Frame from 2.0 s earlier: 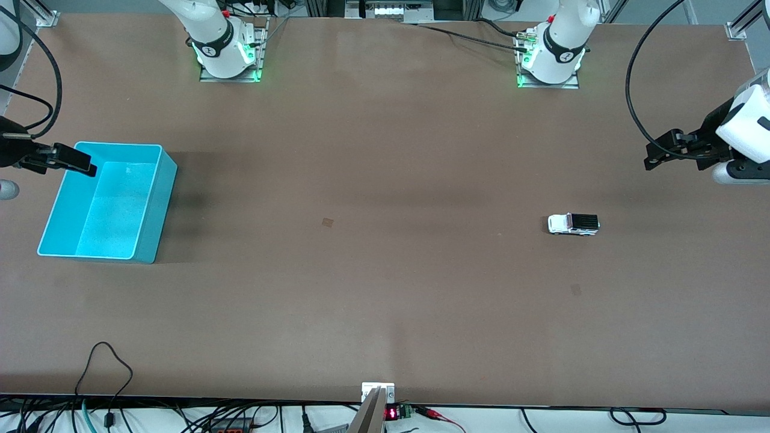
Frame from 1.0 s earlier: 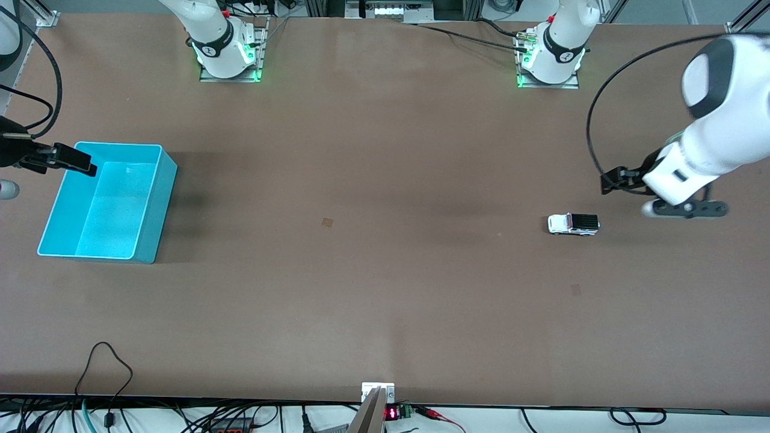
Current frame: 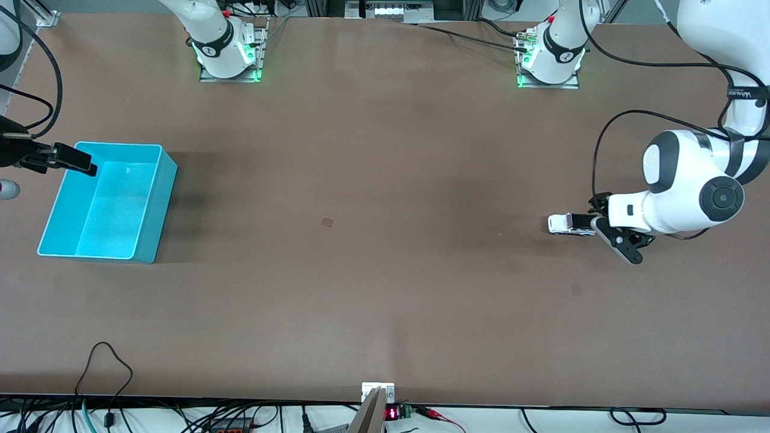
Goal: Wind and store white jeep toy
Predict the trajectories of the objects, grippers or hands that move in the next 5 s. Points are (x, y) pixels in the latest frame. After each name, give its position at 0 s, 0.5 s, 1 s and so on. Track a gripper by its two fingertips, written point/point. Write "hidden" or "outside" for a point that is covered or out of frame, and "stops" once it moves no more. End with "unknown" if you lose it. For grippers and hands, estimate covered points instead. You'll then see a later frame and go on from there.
robot's left gripper: (591, 211)/(615, 236) (595, 211)/(605, 242) (588, 210)/(592, 241) (584, 206)/(587, 237) (581, 207)/(583, 236) (581, 210)/(583, 238) (581, 212)/(582, 237) (582, 216)/(583, 234) stops
robot's right gripper: (48, 169)/(93, 172) (55, 158)/(99, 160) stops

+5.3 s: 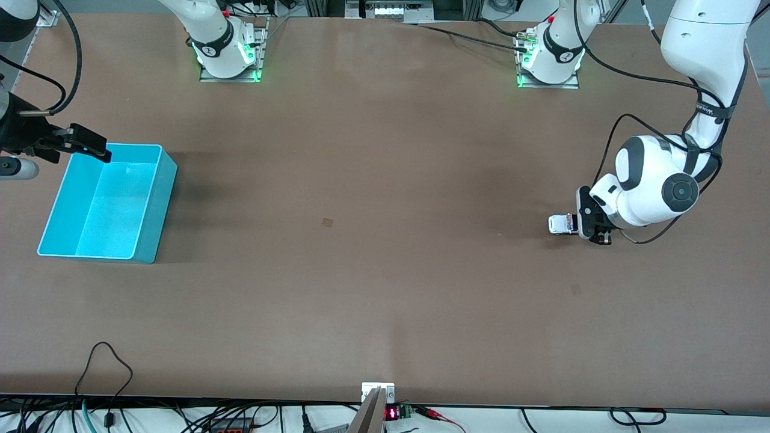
white jeep toy: (574, 224) (576, 224) (578, 224) (584, 224) (594, 224) (604, 224) (616, 224) (628, 224) (625, 224) (605, 222) (559, 221)
robot's left gripper: (582, 215)/(583, 231) (586, 215)/(588, 231) (586, 215)/(588, 231) (591, 215)/(593, 231) (601, 215)/(604, 231) (613, 215)/(616, 230) (623, 215)/(625, 231) (636, 215)/(638, 231) (643, 215)/(645, 233) (642, 206)/(641, 238) (618, 207)/(613, 240)

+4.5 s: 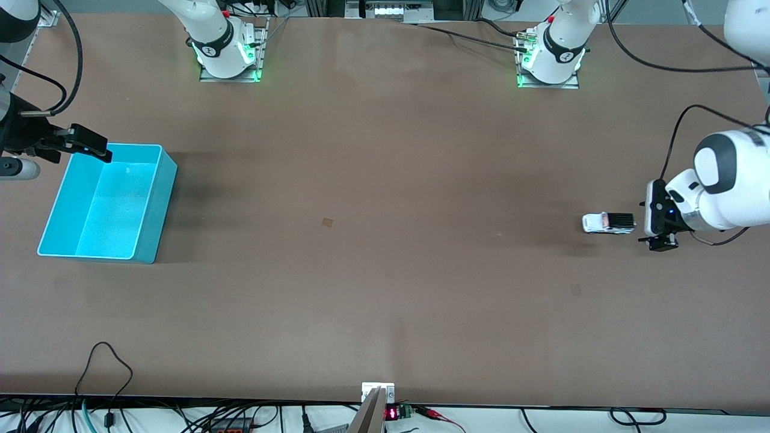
white jeep toy: (609, 223) (564, 221) (501, 219) (439, 217) (377, 216) (322, 214) (284, 213) (271, 213) stops
robot's left gripper: (641, 206)/(640, 239) (623, 206)/(618, 239) (575, 218)/(573, 252) (568, 227)/(589, 259) (580, 235)/(614, 255) (609, 224)/(648, 234) (638, 201)/(681, 204) (642, 184)/(685, 183) (643, 178)/(687, 178) (643, 170)/(687, 170) (642, 168)/(686, 169)
robot's right gripper: (61, 159)/(108, 158) (61, 159)/(108, 158) (61, 159)/(108, 158) (61, 159)/(108, 158) (61, 159)/(108, 158) (60, 159)/(107, 158) (62, 157)/(108, 156) (88, 147)/(133, 141) (154, 163)/(188, 141) (213, 179)/(234, 151) (239, 206)/(252, 176)

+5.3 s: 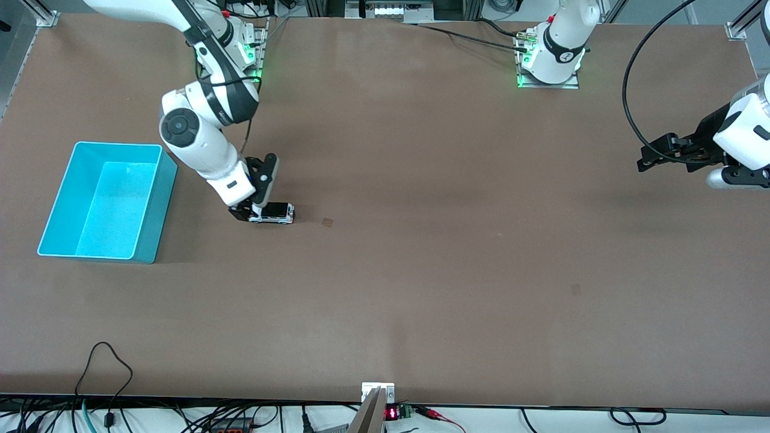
white jeep toy: (271, 213) (271, 213) (271, 213) (271, 214) (246, 218) (217, 222) (167, 219) (114, 200) (120, 194) (133, 198) (133, 199)
robot's right gripper: (255, 216)/(265, 185) (263, 226)/(270, 196) (266, 229)/(272, 199) (269, 225)/(273, 204) (270, 223)/(273, 208) (242, 231)/(251, 216) (149, 222)/(167, 211) (85, 200)/(105, 196) (110, 198)/(127, 199) (123, 200)/(140, 201) (123, 201)/(140, 202)

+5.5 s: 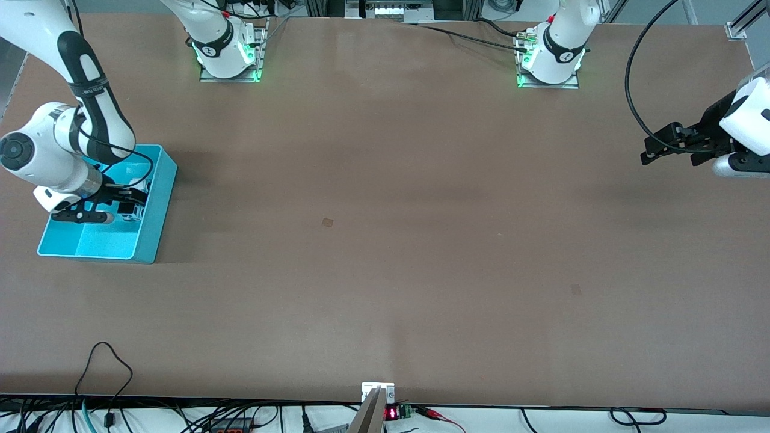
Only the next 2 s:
robot's right gripper: (111, 202)/(143, 204) (61, 189)/(99, 190) (30, 150)/(77, 151) (17, 131)/(67, 131) (29, 141)/(78, 140)

